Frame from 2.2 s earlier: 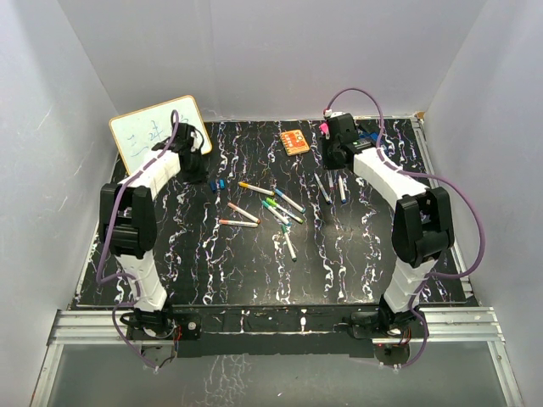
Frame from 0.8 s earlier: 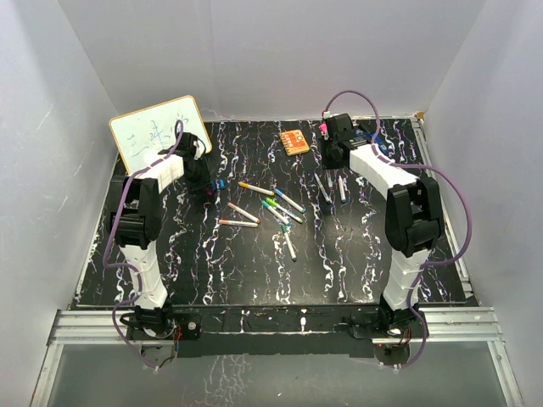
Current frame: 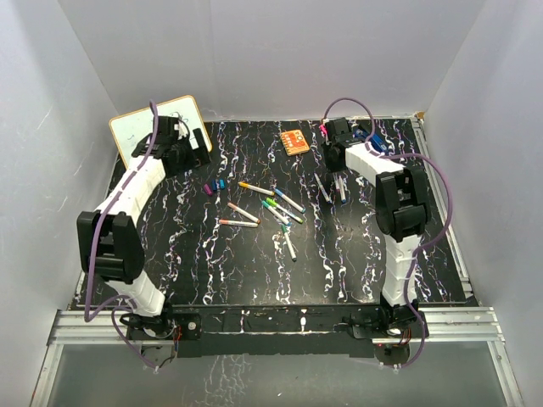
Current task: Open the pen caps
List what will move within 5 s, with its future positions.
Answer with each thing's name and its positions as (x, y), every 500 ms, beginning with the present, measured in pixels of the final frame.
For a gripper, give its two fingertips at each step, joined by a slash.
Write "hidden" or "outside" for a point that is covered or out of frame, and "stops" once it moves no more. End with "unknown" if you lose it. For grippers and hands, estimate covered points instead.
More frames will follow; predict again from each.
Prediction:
white pen with purple tip: (335, 177) (333, 181) (330, 185) stops
white pen with light blue tip: (290, 201) (290, 201) (290, 201) (290, 201) (290, 201) (290, 201) (290, 201) (297, 199) (287, 185) (277, 177) (271, 176)
light blue pen cap: (278, 192) (278, 192) (278, 192) (278, 192) (278, 192) (278, 192) (278, 192) (288, 189) (279, 172) (268, 164) (261, 162)
robot's left gripper: (186, 170)/(211, 161) (184, 162)/(209, 152) (189, 163)/(213, 153) (197, 163)/(219, 152) (202, 161)/(223, 150) (202, 162)/(223, 152) (202, 162)/(223, 152) (205, 161)/(225, 150) (238, 172)/(251, 157) (255, 168)/(267, 153) (256, 166)/(267, 152)
robot's right gripper: (332, 170)/(332, 169) (329, 173)/(330, 173) (325, 176)/(333, 174) (306, 161)/(323, 156) (273, 189)/(289, 181) (278, 195)/(290, 188) (283, 201)/(291, 196) (294, 196)/(295, 195) (285, 176)/(286, 176) (269, 173)/(269, 173) (268, 172)/(268, 171)

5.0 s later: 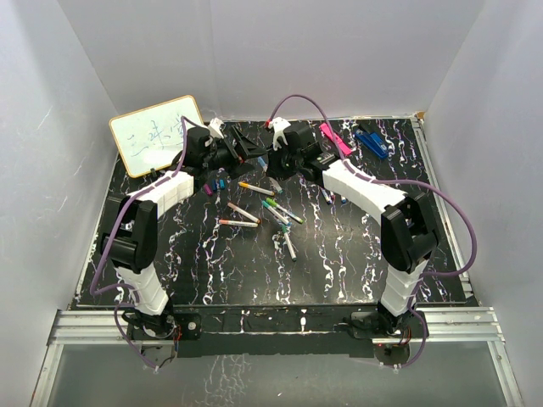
white pen with light blue tip: (271, 176) (270, 175) (269, 173) (267, 173) (267, 173) (267, 174) (267, 176) (268, 176) (268, 176) (269, 176) (291, 192)
robot's left gripper: (256, 166)/(267, 152) (257, 164)/(267, 151) (258, 162)/(267, 151) (261, 164)/(268, 155) (261, 163)/(266, 158) (262, 161)/(266, 158) (264, 160)/(265, 159) (265, 159)/(265, 159) (266, 160)/(266, 159) (265, 158)/(265, 157) (240, 131)/(240, 130)
robot's right gripper: (268, 172)/(268, 171) (267, 170)/(268, 170) (267, 170)/(267, 170) (263, 168)/(264, 168) (262, 168)/(262, 168) (263, 169)/(264, 168) (263, 171)/(264, 171) (259, 174)/(267, 169) (258, 173)/(263, 171) (260, 173)/(261, 172) (284, 197)/(286, 196)

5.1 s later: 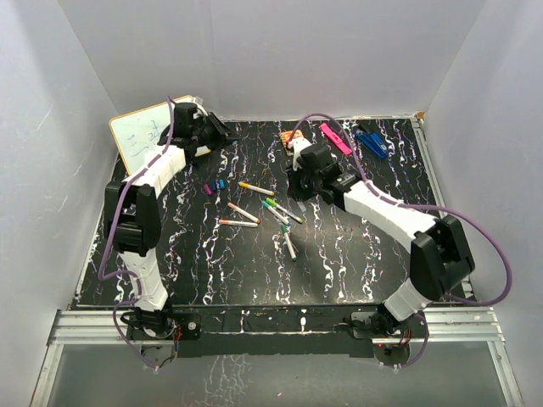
white pen with light blue tip: (295, 196) (303, 187) (309, 185) stops
yellow pen cap: (243, 184) (243, 184) (243, 184) (243, 184) (243, 184) (243, 184) (243, 184) (243, 184) (243, 184) (244, 183) (251, 173)
robot's left gripper: (240, 138)/(241, 137) (226, 168)/(227, 167) (213, 177)/(214, 177) (221, 169)/(222, 168) (236, 177)/(237, 177) (234, 177)/(235, 177) (232, 179)/(236, 178) (225, 176)/(234, 172) (204, 141)/(225, 130) (202, 147)/(222, 135) (207, 143)/(225, 131)
robot's right gripper: (289, 192)/(290, 191) (299, 182)/(301, 181) (306, 182)/(307, 181) (306, 181)/(307, 181) (300, 181)/(310, 178) (278, 173)/(291, 165) (253, 179)/(265, 169) (254, 187)/(265, 177) (253, 194)/(264, 184) (256, 190)/(259, 188) (264, 183)/(265, 183)

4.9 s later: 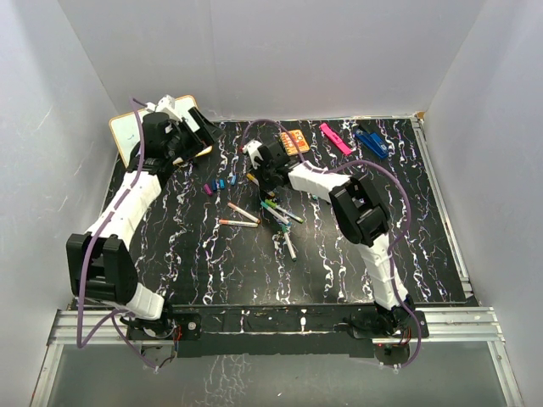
white pen with yellow tip: (261, 186) (263, 160) (257, 165) (257, 166) (258, 167) (260, 168) (266, 171) (273, 175) (285, 180) (296, 185) (297, 184)
yellow pen cap: (250, 176) (253, 148) (247, 153) hidden hidden hidden hidden hidden hidden (243, 177) (243, 179)
robot's left gripper: (204, 143)/(223, 131) (230, 163)/(242, 149) (244, 162)/(255, 149) (250, 158)/(256, 149) (255, 152)/(256, 152) (259, 151)/(259, 150) (265, 152)/(266, 152) (265, 141)/(265, 140) (249, 137)/(249, 136) (248, 175)/(249, 174) (250, 174)/(251, 174)
robot's right gripper: (262, 185)/(262, 185) (263, 161)/(263, 160) (257, 163)/(258, 163) (257, 170)/(257, 170) (256, 168)/(256, 168) (249, 172)/(262, 164) (256, 167)/(257, 167) (269, 182)/(270, 181) (290, 186)/(292, 185) (292, 182)/(293, 181) (295, 179)/(296, 178)

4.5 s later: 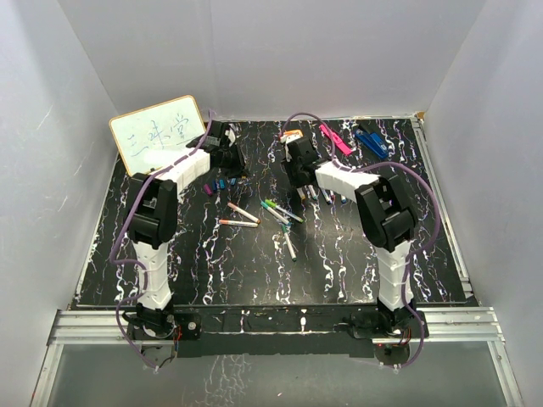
white pen with lime green tip: (285, 211) (285, 211) (285, 211) (285, 211) (285, 211) (285, 211) (285, 211) (285, 211) (285, 211) (287, 206) (278, 187)
lime green pen cap: (270, 203) (270, 203) (270, 203) (270, 203) (270, 203) (270, 203) (270, 203) (270, 203) (270, 203) (275, 193) (267, 172)
robot's left gripper: (249, 175)/(250, 175) (249, 174)/(250, 174) (244, 180)/(245, 180) (243, 180)/(244, 180) (240, 180)/(246, 179) (230, 173)/(252, 170) (214, 137)/(239, 129) (206, 141)/(230, 131) (206, 140)/(229, 129) (214, 145)/(236, 134) (234, 158)/(249, 146)
robot's right gripper: (292, 182)/(294, 181) (294, 179)/(296, 178) (291, 180)/(295, 179) (286, 180)/(297, 175) (279, 183)/(292, 177) (274, 204)/(287, 196) (278, 206)/(288, 199) (280, 210)/(288, 205) (283, 211)/(288, 208) (286, 203)/(286, 203) (279, 183)/(279, 182)

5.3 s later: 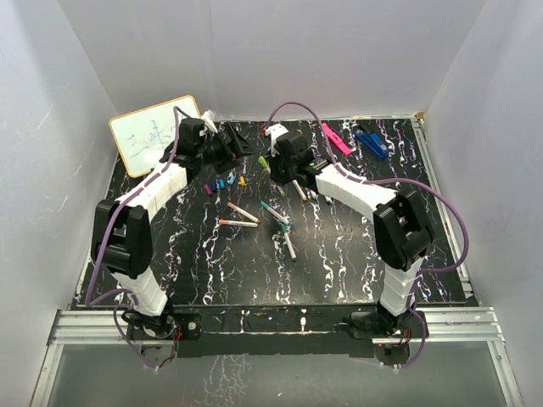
white pen with lime green tip: (272, 177) (270, 177) (267, 176) (266, 173) (266, 174) (267, 176) (270, 179) (275, 185) (288, 197) (290, 187) (289, 187)
robot's left gripper: (242, 162)/(257, 151) (252, 168)/(266, 157) (254, 165)/(266, 156) (259, 161)/(265, 156) (264, 157)/(265, 156) (264, 157)/(265, 156) (271, 160)/(272, 159) (269, 159)/(270, 158) (240, 136)/(240, 135) (240, 164)/(241, 163) (239, 166)/(240, 166)
robot's right gripper: (272, 176)/(272, 175) (269, 173)/(269, 173) (265, 172)/(265, 172) (263, 169)/(263, 169) (263, 171)/(263, 171) (256, 176)/(268, 169) (258, 174)/(263, 171) (262, 173)/(262, 173) (280, 193)/(281, 193) (283, 181)/(284, 181) (283, 181)/(284, 181)

